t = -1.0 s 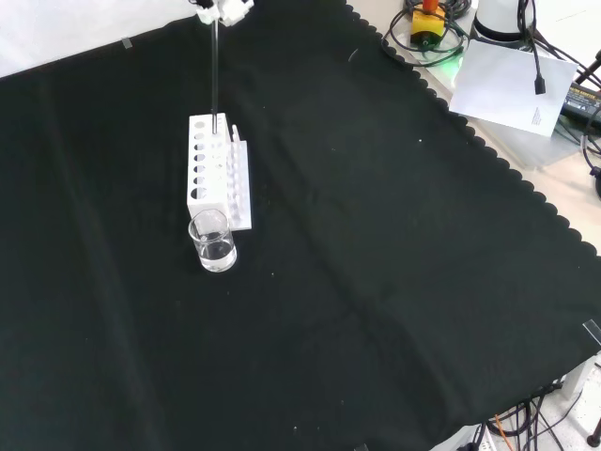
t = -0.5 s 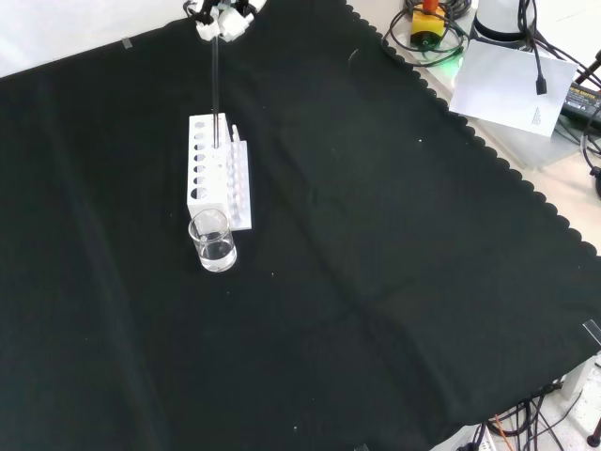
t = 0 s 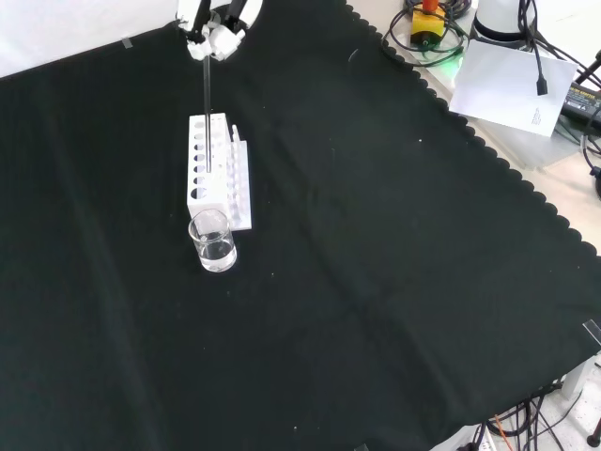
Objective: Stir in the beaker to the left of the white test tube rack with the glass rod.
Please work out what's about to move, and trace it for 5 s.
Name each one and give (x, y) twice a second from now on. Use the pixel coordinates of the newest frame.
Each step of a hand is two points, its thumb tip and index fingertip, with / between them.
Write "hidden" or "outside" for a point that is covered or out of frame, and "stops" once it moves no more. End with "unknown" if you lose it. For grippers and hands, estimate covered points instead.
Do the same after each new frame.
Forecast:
glass rod: (207, 101) (203, 127) (198, 154) (196, 179) (198, 192) (196, 192) (198, 193) (200, 195) (193, 184) (207, 184) (204, 193)
robot hand: (215, 53)/(199, 53) (209, 78)/(193, 80) (201, 104)/(185, 108) (198, 132)/(182, 139) (201, 151)/(185, 158) (200, 150)/(184, 158) (202, 152)/(185, 159) (204, 153)/(187, 161) (195, 138)/(178, 145) (210, 140)/(194, 147) (208, 151)/(192, 158)

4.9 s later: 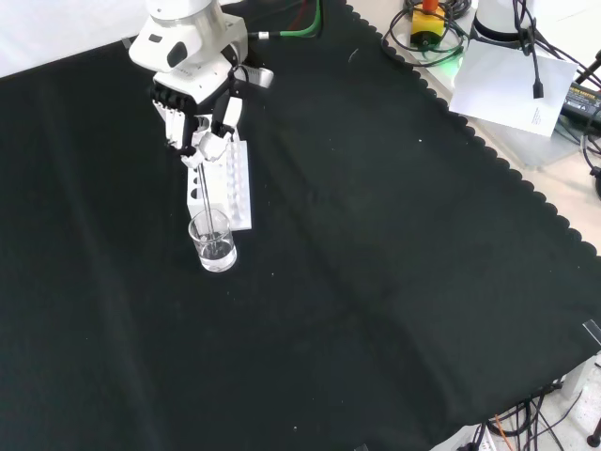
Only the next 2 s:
robot hand: (208, 153)/(193, 161) (206, 141)/(189, 148) (212, 143)/(195, 151) (213, 155)/(196, 162) (208, 149)/(192, 157)

